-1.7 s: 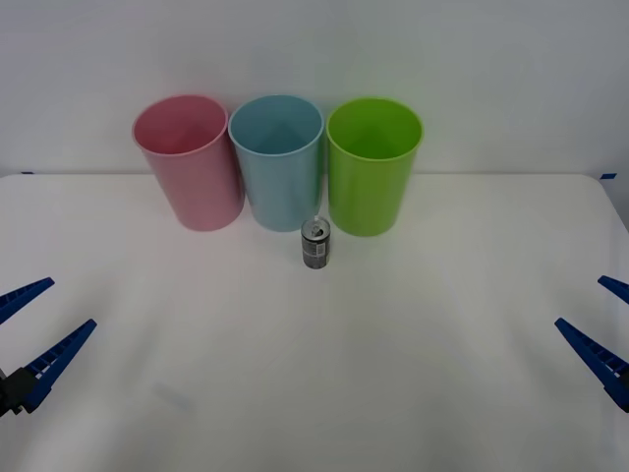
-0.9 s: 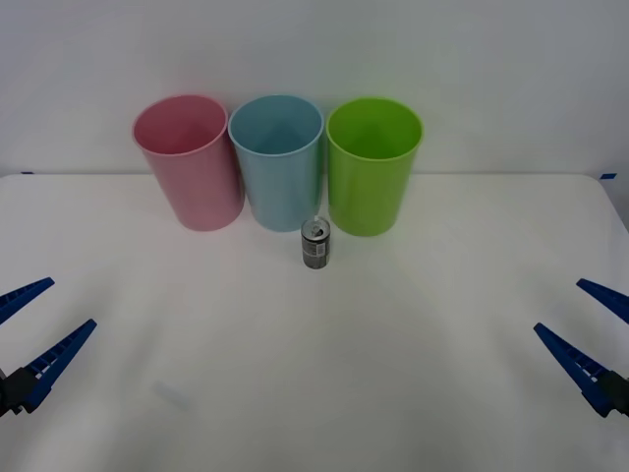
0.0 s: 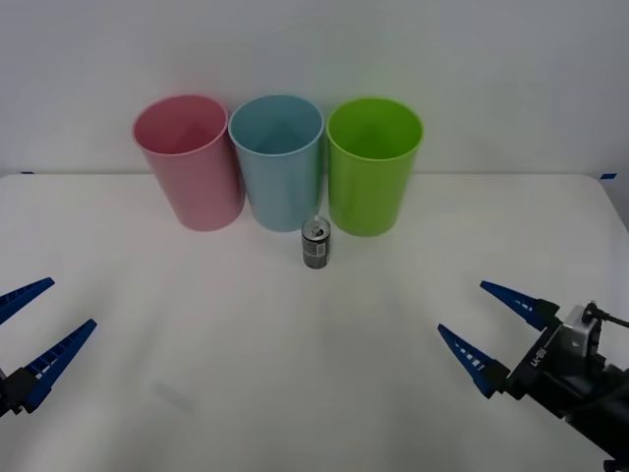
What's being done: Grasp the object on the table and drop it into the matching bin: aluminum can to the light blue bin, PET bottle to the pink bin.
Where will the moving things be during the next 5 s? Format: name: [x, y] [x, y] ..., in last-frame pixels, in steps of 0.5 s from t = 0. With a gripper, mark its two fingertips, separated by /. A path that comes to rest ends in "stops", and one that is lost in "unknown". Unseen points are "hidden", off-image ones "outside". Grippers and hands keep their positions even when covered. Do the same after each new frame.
robot's right gripper: [443, 324]/[482, 285] [402, 326]/[440, 286] [372, 312]/[412, 277] [348, 299]/[387, 266] [327, 281]/[367, 252] [318, 266]/[359, 239] [312, 257]/[353, 230] [300, 258]/[341, 231] [311, 249]/[327, 238] [319, 243]/[319, 243] [315, 241]/[315, 241]

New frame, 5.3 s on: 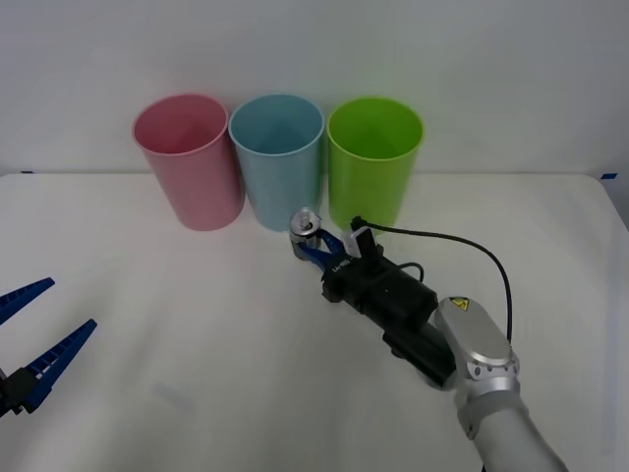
aluminum can: [305, 234] [315, 225] [325, 191] [326, 150] [307, 103] [297, 94] [286, 86] [279, 80] hidden hidden hidden
robot's right gripper: [309, 238]/[309, 237] [316, 228]/[316, 228] [332, 205]/[332, 205] [330, 155]/[330, 155] [305, 105]/[306, 105] [286, 79]/[286, 79] [283, 81]/[284, 81] [274, 84]/[286, 83] [253, 88]/[308, 84] [263, 106]/[319, 96] [305, 155]/[360, 133]

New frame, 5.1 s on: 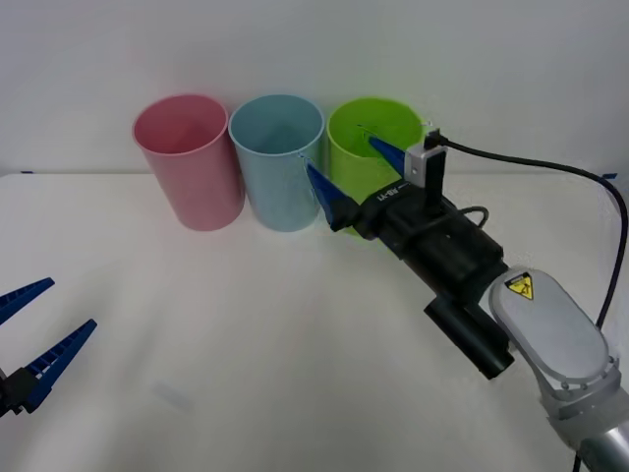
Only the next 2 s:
robot's right gripper: [311, 163]/[367, 139] [380, 234]/[432, 197] [442, 294]/[492, 248] [494, 347]/[540, 298] [535, 387]/[579, 332]

